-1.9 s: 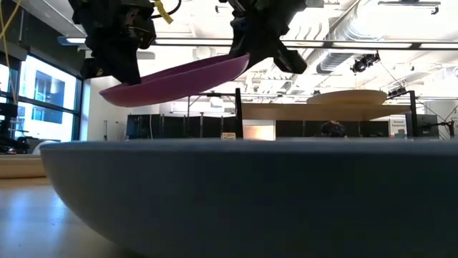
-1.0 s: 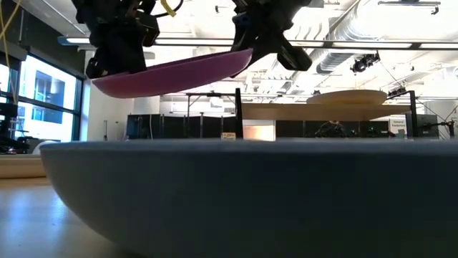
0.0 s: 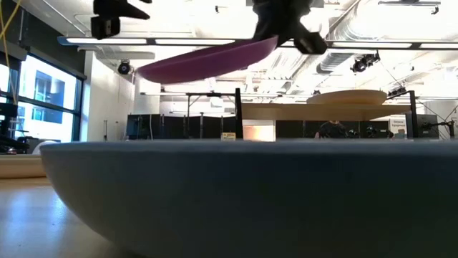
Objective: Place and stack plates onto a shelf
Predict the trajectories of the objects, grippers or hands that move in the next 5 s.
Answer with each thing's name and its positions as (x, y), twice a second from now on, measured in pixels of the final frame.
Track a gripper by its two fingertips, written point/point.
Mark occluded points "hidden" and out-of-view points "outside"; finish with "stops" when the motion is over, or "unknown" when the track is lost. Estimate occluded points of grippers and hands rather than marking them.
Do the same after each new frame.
purple plate: (208, 61) (248, 44) (298, 44) (327, 62) (332, 72) (344, 79) (344, 83) (344, 85) (343, 86) (342, 89) (341, 92)
robot's left gripper: (149, 16)/(150, 4) (149, 13)/(150, 3) (152, 27)/(156, 20) (152, 36)/(156, 31) (149, 44)/(153, 40) (148, 47)/(152, 44) stops
robot's right gripper: (253, 59)/(253, 59) (281, 44)/(281, 44) (326, 43)/(326, 43) (353, 57)/(353, 57) (360, 69)/(360, 69) (372, 77)/(372, 77) (370, 83)/(370, 83) (369, 85)/(372, 87) (366, 85)/(373, 88) (369, 81)/(377, 85) (376, 75)/(385, 79)

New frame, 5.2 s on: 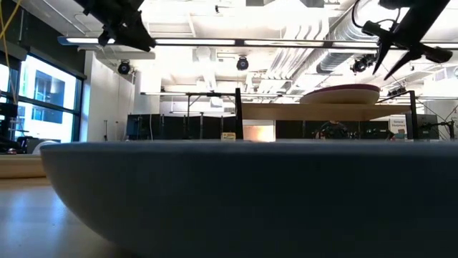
blue plate: (283, 195) (283, 195) (283, 195) (283, 195) (283, 195) (283, 195) (283, 195) (283, 195) (283, 195) (279, 165) (247, 154)
robot's left gripper: (152, 49)/(156, 46) (164, 58)/(167, 55) (169, 61)/(171, 57) (157, 62)/(157, 56) (145, 46)/(143, 37) (137, 41)/(135, 26) (157, 83)/(162, 68) (152, 131)/(159, 116) (149, 165)/(158, 149) (147, 193)/(156, 178) (154, 186)/(155, 184)
robot's right gripper: (373, 75)/(381, 79) (354, 55)/(360, 61) (347, 25)/(351, 35) (367, 17)/(368, 31) (411, 19)/(411, 40) (337, 14)/(342, 33) (325, 25)/(330, 42) (333, 31)/(337, 48) (338, 36)/(341, 52) (343, 42)/(346, 57) (341, 44)/(344, 59)

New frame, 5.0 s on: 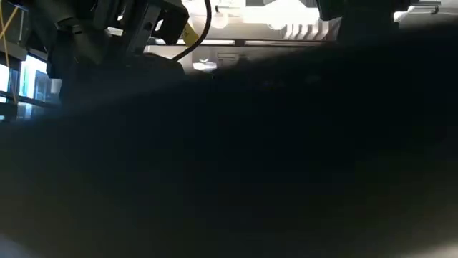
blue plate: (247, 154) (212, 115) (178, 75) (143, 36) (135, 68) (162, 66) (184, 67) (191, 68) (195, 67) (200, 65) (207, 59)
robot's left gripper: (154, 186)/(155, 184) (171, 151)/(171, 150) (148, 94)/(148, 93) (140, 73)/(140, 73) (139, 85)/(139, 85) (157, 78)/(157, 78) (173, 67)/(173, 67) (175, 69)/(175, 69) (175, 69)/(175, 69) (182, 65)/(182, 65) (187, 61)/(187, 61)
robot's right gripper: (341, 44)/(344, 59) (344, 43)/(347, 58) (315, 35)/(319, 53) (264, 11)/(269, 34) outside/(240, 9) outside/(240, 16) (252, 4)/(259, 16) (243, 30)/(251, 38) (233, 44)/(243, 51) (236, 49)/(245, 55) (240, 52)/(242, 53)

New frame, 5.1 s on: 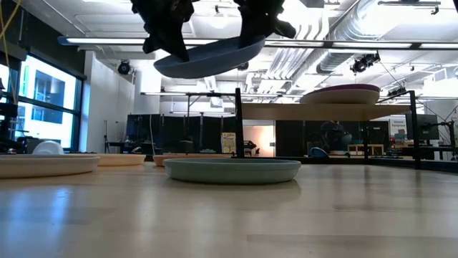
blue plate: (209, 57) (216, 58) (249, 55) (291, 47) (320, 47) (334, 64) (342, 76) (341, 81) (339, 85) stops
robot's left gripper: (187, 61)/(187, 61) (192, 57)/(194, 55) (200, 37)/(203, 31) (200, 20)/(202, 14) (198, 26)/(200, 21) (196, 29)/(199, 24) (194, 31)/(197, 27) (187, 40)/(188, 37) stops
robot's right gripper: (241, 53)/(242, 53) (248, 55)/(248, 55) (282, 46)/(282, 46) (305, 26)/(305, 26) (342, 34)/(342, 34) (369, 57)/(369, 57) (372, 76)/(372, 76) (372, 79)/(372, 79) (369, 86)/(369, 86) (366, 90)/(369, 91) (361, 86)/(371, 90)

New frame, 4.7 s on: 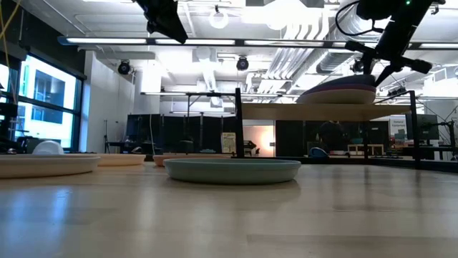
robot's left gripper: (185, 43)/(187, 40) (185, 43)/(187, 40) (185, 43)/(187, 40) (185, 43)/(187, 40) (185, 43)/(187, 40) (175, 50)/(177, 48) (160, 69)/(162, 65) (145, 77)/(148, 72) (127, 67)/(127, 60) (107, 51)/(105, 43) (97, 46)/(95, 36)
robot's right gripper: (364, 89)/(371, 92) (361, 83)/(371, 88) (362, 73)/(371, 78) (363, 70)/(372, 76) (330, 38)/(336, 47) (322, 19)/(327, 32) (334, 14)/(335, 31) (371, 16)/(369, 38) outside outside outside

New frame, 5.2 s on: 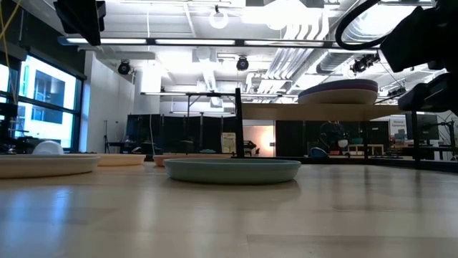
pink plate: hidden hidden hidden hidden hidden hidden (451, 135) (421, 68) (376, 30) (330, 28) (298, 36)
robot's left gripper: (97, 46)/(95, 36) (100, 47)/(99, 37) (103, 47)/(101, 38) (103, 47)/(102, 38) (103, 47)/(101, 38) (103, 47)/(101, 38) (103, 47)/(101, 38) (106, 48)/(105, 39) (116, 52)/(115, 45) (140, 66)/(140, 62) (177, 69)/(180, 66)
robot's right gripper: outside outside outside outside outside outside outside outside (411, 53)/(411, 53) (357, 48)/(357, 48) (339, 49)/(339, 49)

